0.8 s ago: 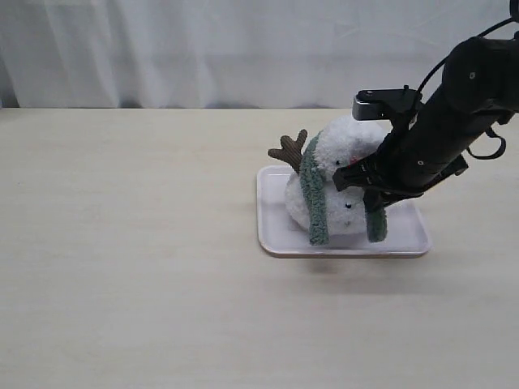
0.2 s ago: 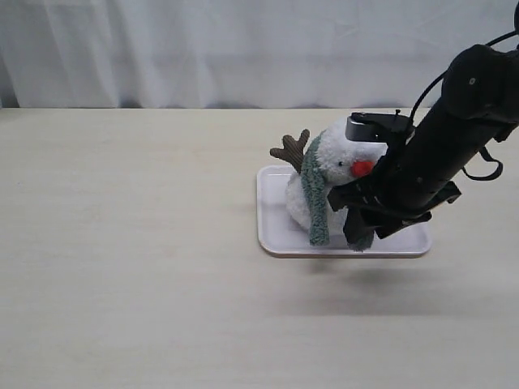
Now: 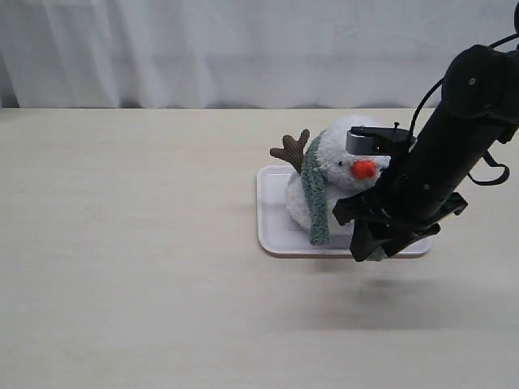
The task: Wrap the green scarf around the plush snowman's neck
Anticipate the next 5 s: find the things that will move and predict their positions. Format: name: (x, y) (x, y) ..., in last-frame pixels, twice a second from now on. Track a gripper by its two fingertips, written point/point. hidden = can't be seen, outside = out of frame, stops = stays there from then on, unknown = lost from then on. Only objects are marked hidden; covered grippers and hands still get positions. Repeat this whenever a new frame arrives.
robot's right gripper: (352, 255)/(384, 252) (332, 246)/(362, 244) (352, 167)/(378, 162) (441, 79)/(474, 68) outside outside stops

